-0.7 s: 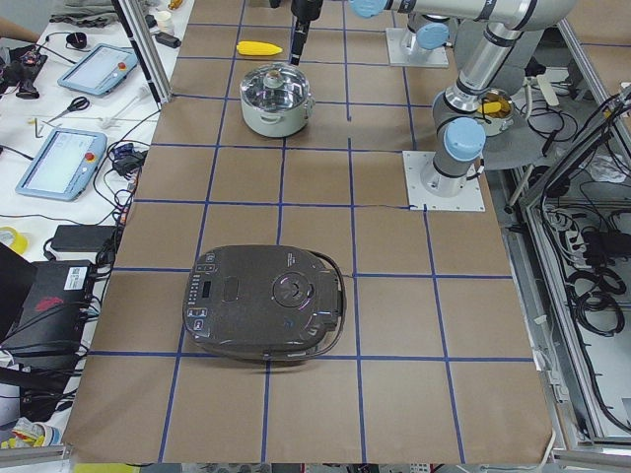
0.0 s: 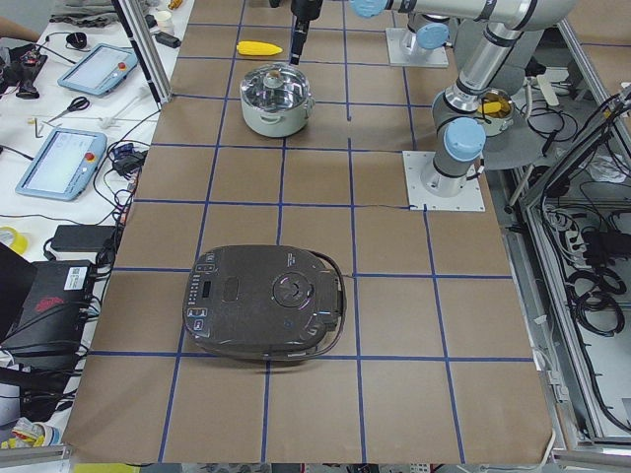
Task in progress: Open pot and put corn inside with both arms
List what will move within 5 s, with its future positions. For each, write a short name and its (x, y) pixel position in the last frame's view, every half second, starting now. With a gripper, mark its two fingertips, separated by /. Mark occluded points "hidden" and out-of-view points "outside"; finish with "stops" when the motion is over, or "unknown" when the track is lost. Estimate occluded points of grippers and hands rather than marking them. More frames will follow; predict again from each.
glass pot lid: (275, 85) (275, 85) (275, 85) (275, 85) (275, 85) (275, 85) (275, 85) (275, 85) (272, 94) (267, 111) (263, 128)
right gripper: (294, 65)/(295, 60) (293, 66)/(294, 61) (293, 67)/(294, 62) (288, 69)/(288, 64) (280, 73)/(281, 67) (273, 76)/(273, 70) (272, 79)/(272, 73) (272, 82)/(272, 76) (269, 93)/(269, 87) (263, 109)/(263, 103) (258, 125)/(258, 120)
left gripper: (274, 8)/(275, 4) (273, 9)/(274, 4) (272, 10)/(273, 5) (270, 12)/(270, 7) (266, 16)/(267, 10) (263, 19)/(263, 13) (260, 23)/(260, 17) (258, 26)/(258, 20) (257, 32)/(257, 25) (256, 38)/(256, 32) (256, 45)/(256, 39)

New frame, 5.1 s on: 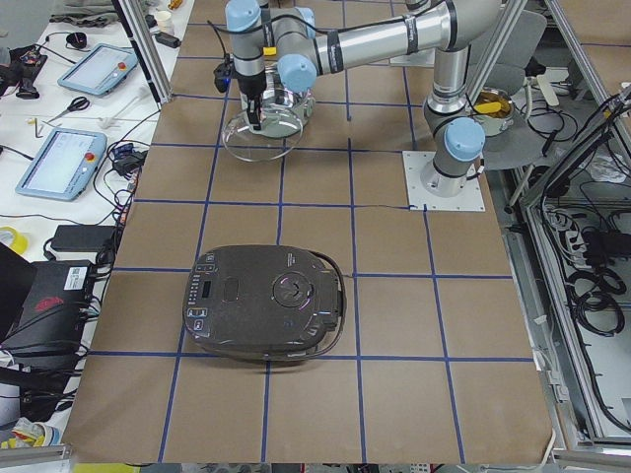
glass pot lid: (261, 133) (266, 166) (272, 194) (275, 202) stops
yellow corn cob: (258, 48) (258, 48) (256, 44) (258, 30) (261, 24) (262, 44) (269, 73) (271, 85) (273, 96) stops
right gripper: (256, 130)/(256, 124) (260, 165)/(260, 159) (265, 193)/(266, 187) (268, 201)/(269, 194) (269, 202)/(270, 195) (270, 202)/(271, 194) (269, 180)/(270, 171) (280, 138)/(280, 130) (290, 96)/(290, 89) (287, 74)/(288, 68) (280, 61)/(281, 55)
left gripper: (255, 47)/(255, 40) (255, 51)/(255, 45) (255, 51)/(255, 44) (257, 40)/(257, 34) (260, 37)/(260, 30) (261, 59)/(261, 51) (268, 84)/(268, 77) (266, 73)/(266, 66) (265, 62)/(265, 55) (261, 37)/(261, 31) (255, 6)/(256, 1)

